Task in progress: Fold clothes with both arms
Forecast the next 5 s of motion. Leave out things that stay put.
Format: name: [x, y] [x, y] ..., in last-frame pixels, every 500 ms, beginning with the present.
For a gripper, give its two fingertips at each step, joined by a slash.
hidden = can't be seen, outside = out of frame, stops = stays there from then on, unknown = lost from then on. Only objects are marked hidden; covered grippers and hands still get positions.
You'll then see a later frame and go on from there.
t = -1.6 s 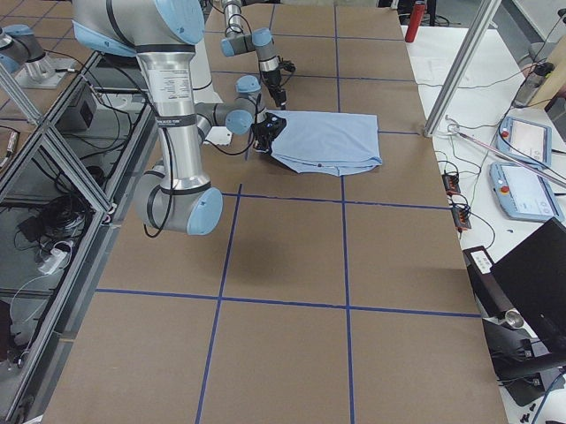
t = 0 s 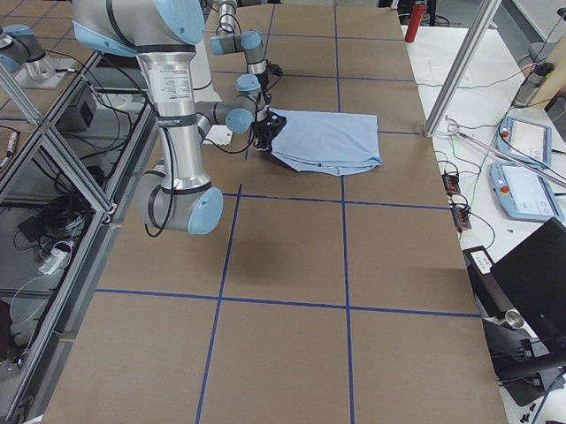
light blue shirt: [325, 140] [319, 138] [314, 136] [314, 136] [317, 138] [319, 139] [321, 139] stops
robot's left gripper: [267, 110]/[267, 110] [256, 91]/[256, 91] [273, 78]/[273, 78] [309, 83]/[309, 83] [323, 93]/[324, 93] [345, 100]/[346, 100] [353, 94]/[357, 95] [347, 78]/[350, 79] [345, 67]/[347, 67] [344, 63]/[346, 64] [341, 46]/[342, 48]
robot's right gripper: [270, 151]/[270, 151] [259, 143]/[259, 143] [272, 127]/[271, 128] [307, 131]/[307, 131] [323, 136]/[323, 137] [349, 145]/[348, 148] [370, 136]/[362, 152] [346, 129]/[339, 142] [328, 136]/[328, 136] [340, 142]/[340, 142] [371, 155]/[371, 155]

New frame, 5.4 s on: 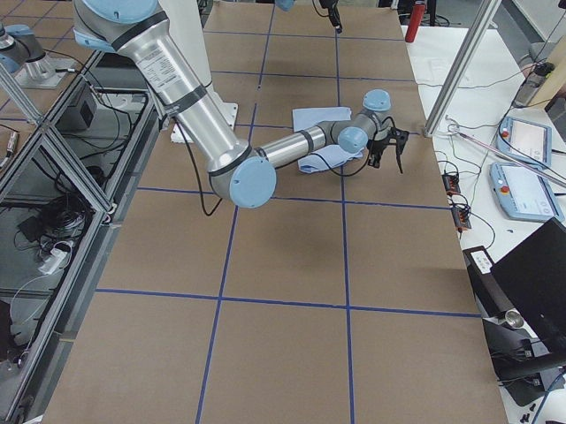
robot's left gripper: [340, 26]/[339, 29] [336, 6]/[334, 10] outside/[332, 1] outside outside outside stops
robot's right gripper: [377, 172]/[377, 172] [350, 217]/[350, 217] [312, 237]/[312, 237] [304, 234]/[302, 247] [297, 230]/[290, 256] [290, 241]/[284, 268] [286, 248]/[282, 276] stops

